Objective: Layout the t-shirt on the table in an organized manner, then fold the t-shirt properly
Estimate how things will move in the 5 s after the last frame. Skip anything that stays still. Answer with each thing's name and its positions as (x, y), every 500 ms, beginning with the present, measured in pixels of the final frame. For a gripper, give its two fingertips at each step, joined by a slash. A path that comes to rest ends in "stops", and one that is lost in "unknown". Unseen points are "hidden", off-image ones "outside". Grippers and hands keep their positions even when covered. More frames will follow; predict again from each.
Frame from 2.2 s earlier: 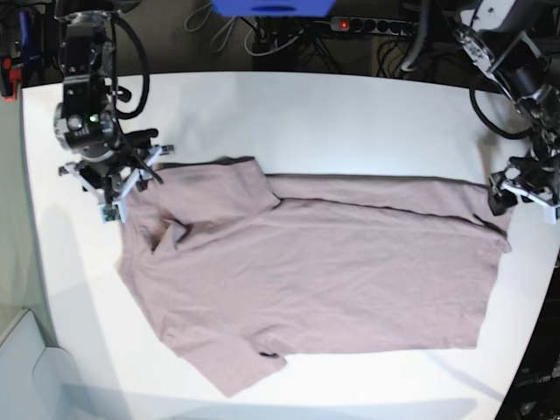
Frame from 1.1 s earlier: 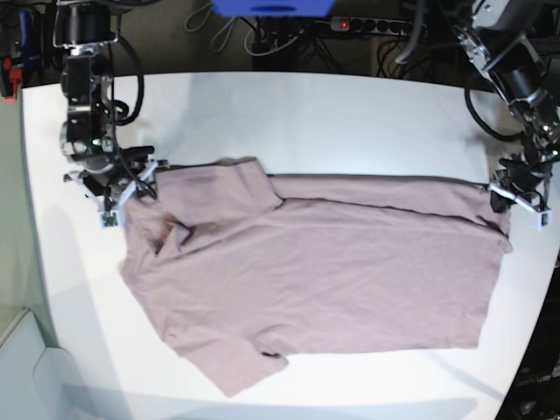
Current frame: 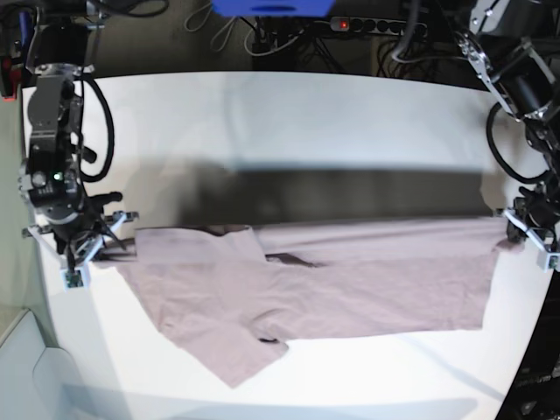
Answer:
mauve t-shirt: (297, 284) (301, 287) (304, 291) (306, 270) (302, 234) (297, 197) (304, 187) stops
robot's left gripper: (514, 237)/(512, 237) (515, 240)/(513, 240) (516, 257)/(515, 256) (517, 229)/(515, 229) (511, 167)/(509, 166) (500, 133)/(499, 132) (511, 125)/(509, 125) (514, 122)/(499, 119) (515, 122)/(499, 119) (536, 118)/(505, 114) outside/(535, 164)
robot's right gripper: (97, 254)/(94, 254) (114, 261)/(111, 262) (107, 283)/(105, 285) (104, 237)/(102, 239) (107, 147)/(105, 149) (109, 110)/(107, 111) (110, 101)/(101, 106) (111, 97)/(93, 106) (88, 114)/(70, 121) (84, 131)/(65, 137) (84, 190)/(55, 198)

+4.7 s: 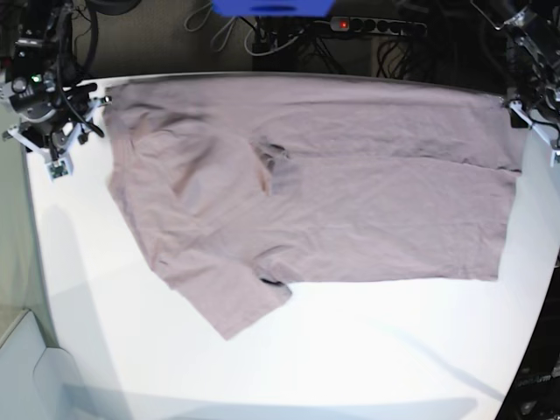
mauve t-shirt: (304, 187) (304, 187) (304, 187) (304, 187) (301, 190) (298, 192) (295, 194) (293, 194) (292, 193) (289, 190) (287, 184)
robot's left gripper: (548, 123)/(517, 122) outside/(531, 203) (551, 221)/(520, 221) (553, 223)/(522, 223) (533, 249)/(504, 250) (495, 281)/(468, 284) (497, 267)/(470, 270) (485, 261)/(458, 265) (476, 256)/(473, 256) (477, 253)/(477, 253) (487, 265)/(486, 265)
robot's right gripper: (85, 140)/(62, 147) (116, 252)/(82, 265) (162, 270)/(133, 278) (165, 271)/(137, 274) (150, 269)/(148, 269) (149, 266)/(147, 266) (146, 264)/(144, 264) (146, 259)/(143, 259) (142, 257)/(140, 257) (132, 246)/(130, 246) (126, 250)/(123, 251)

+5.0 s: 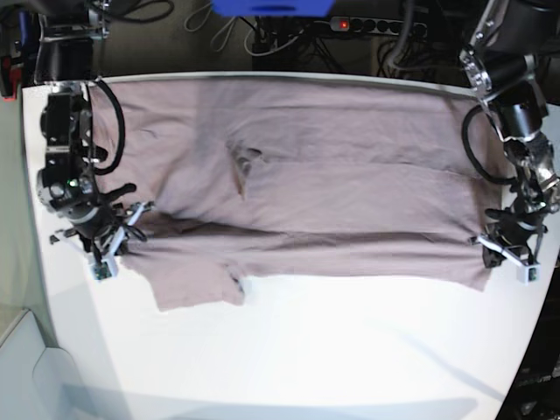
mauve t-shirt: (287, 184) (291, 166) (296, 148) (296, 141) (296, 135) (295, 129) (292, 128) (289, 126) (289, 126) (289, 126) (293, 124)
robot's left gripper: (487, 265)/(486, 265) (498, 254)/(497, 254) (512, 227)/(511, 227) (518, 191)/(517, 192) (523, 166)/(522, 167) (509, 148)/(508, 148) (506, 150)/(489, 153) (506, 148)/(487, 152) stops
robot's right gripper: (126, 250)/(123, 251) (127, 222)/(124, 224) (110, 184)/(107, 185) (124, 137)/(121, 138) (124, 134)/(121, 135) (126, 118)/(123, 120) (131, 104)/(112, 113) (84, 141)/(57, 153) (162, 195)/(136, 208) (182, 191)/(160, 201) (134, 192)/(132, 193)

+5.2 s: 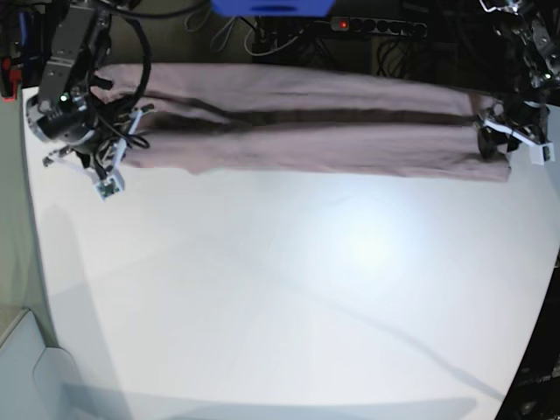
mauve t-shirt: (296, 123) (296, 121) (300, 124) (302, 124) (302, 124) (299, 124) (294, 125) (289, 125) (274, 125) (261, 125) (258, 124)
robot's left gripper: (502, 150)/(483, 155) (503, 152)/(483, 156) (510, 161)/(486, 165) (549, 151)/(516, 161) (522, 143)/(489, 149) (506, 147)/(497, 149) (495, 151)/(492, 151) (446, 177)/(442, 176) (348, 145)/(344, 143) (282, 151)/(279, 149) (275, 133)/(272, 131)
robot's right gripper: (121, 157)/(119, 157) (122, 122)/(121, 122) (145, 123)/(144, 124) (145, 124)/(144, 124) (146, 124)/(145, 124) (146, 124)/(145, 124) (146, 127)/(145, 128) stops

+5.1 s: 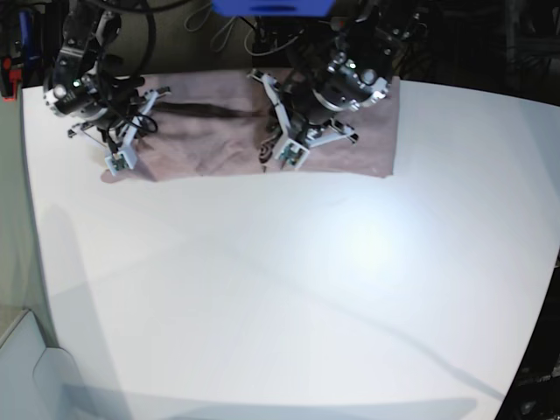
mauve t-shirt: (258, 123) (258, 123) (258, 123) (257, 122) (257, 124) (257, 127) (253, 136) (252, 135) (250, 134) (262, 135) (287, 138)
robot's left gripper: (275, 132)/(271, 129) (284, 150)/(253, 126) (363, 159)/(355, 155) (394, 146)/(394, 146) (392, 152)/(392, 152) (392, 152)/(392, 152) (390, 179)/(390, 179) (439, 161)/(439, 161) (427, 148)/(427, 148) (415, 151)/(415, 151) (410, 151)/(410, 151)
robot's right gripper: (146, 130)/(145, 130) (146, 130)/(145, 130) (148, 129)/(141, 132) (138, 131)/(111, 142) (129, 133)/(98, 139) (145, 134)/(115, 138) (135, 147)/(131, 147) (132, 145)/(128, 145) (127, 141)/(124, 141) (146, 152)/(142, 153) (219, 180)/(216, 182)

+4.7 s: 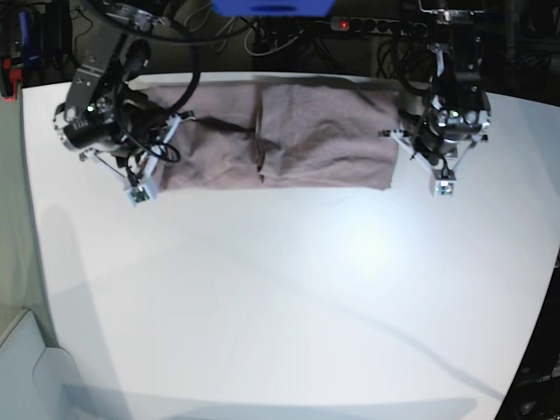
mauve t-shirt: (267, 136) (296, 139) (322, 142) (326, 141) (329, 140) (344, 140) (348, 137) (347, 133) stops
robot's left gripper: (412, 151)/(412, 151) (410, 151)/(410, 151) (406, 151)/(406, 151) (400, 148)/(400, 148) (444, 137)/(444, 137) (413, 128)/(413, 128) (414, 128)/(414, 128) (429, 116)/(429, 116) (476, 103)/(476, 103) (435, 92)/(434, 92) (422, 123)/(411, 125)
robot's right gripper: (163, 151)/(159, 152) (233, 180)/(229, 182) (312, 160)/(309, 164) (360, 142)/(358, 146) (356, 146)/(354, 150) (391, 130)/(390, 135) (393, 130)/(391, 134) (401, 126)/(390, 158) (332, 179)/(314, 206) (279, 170)/(260, 191) (276, 160)/(257, 181)

